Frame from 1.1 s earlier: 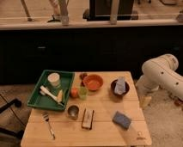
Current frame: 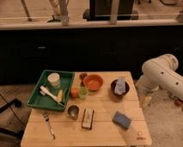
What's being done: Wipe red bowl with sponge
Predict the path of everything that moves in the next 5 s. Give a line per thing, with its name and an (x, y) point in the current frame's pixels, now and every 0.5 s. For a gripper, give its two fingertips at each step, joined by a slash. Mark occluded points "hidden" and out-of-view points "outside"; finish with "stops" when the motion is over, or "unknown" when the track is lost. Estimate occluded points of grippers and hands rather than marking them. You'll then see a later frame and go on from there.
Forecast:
robot's right gripper: (141, 106)/(136, 85) (141, 106)/(136, 85) (141, 106)/(136, 85) (141, 106)/(136, 85) (141, 108)/(134, 87) (140, 110)/(130, 89) (136, 111)/(124, 91) (130, 114)/(118, 94) (128, 117)/(116, 98) (126, 122)/(114, 103) (126, 124)/(115, 104)

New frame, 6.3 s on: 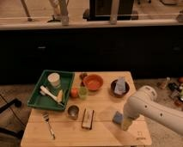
blue sponge: (122, 120) (122, 121) (122, 122) (122, 123) (122, 123) (122, 124) (122, 125) (122, 126) (120, 123) (118, 120) (116, 116)
robot's right gripper: (123, 127)/(124, 106) (122, 127)/(124, 107) (121, 128)/(123, 108) (121, 129)/(123, 110) (120, 131)/(122, 111) (120, 131)/(121, 113) (120, 131)/(121, 115) (121, 128)/(121, 119) (122, 122)/(122, 120) (122, 118)/(122, 116) (122, 115)/(122, 113)

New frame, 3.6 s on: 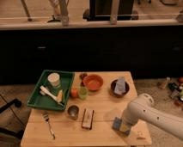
blue sponge: (122, 126) (120, 123) (118, 119) (116, 116) (114, 112) (112, 109) (109, 105) (107, 102) (105, 98) (103, 95) (101, 91)
robot's right gripper: (121, 126)/(121, 121) (122, 121)/(122, 119) (123, 116)/(123, 115) (121, 113)/(122, 112) (118, 108)/(118, 106) (113, 102)/(113, 100) (108, 96)/(108, 95) (102, 92)/(102, 91) (100, 90)/(100, 89) (99, 89)/(99, 87) (99, 87)/(99, 86)

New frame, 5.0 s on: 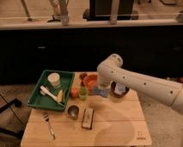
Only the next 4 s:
blue sponge: (101, 91) (101, 90) (100, 89) (100, 88) (99, 87) (99, 86) (99, 84) (98, 83) (98, 83)
robot's right gripper: (99, 87)/(99, 86) (99, 85)/(99, 84) (99, 83)/(99, 81) (99, 81)/(99, 80) (99, 80)/(99, 79) (98, 80)/(99, 79) (97, 80)/(98, 79) stops

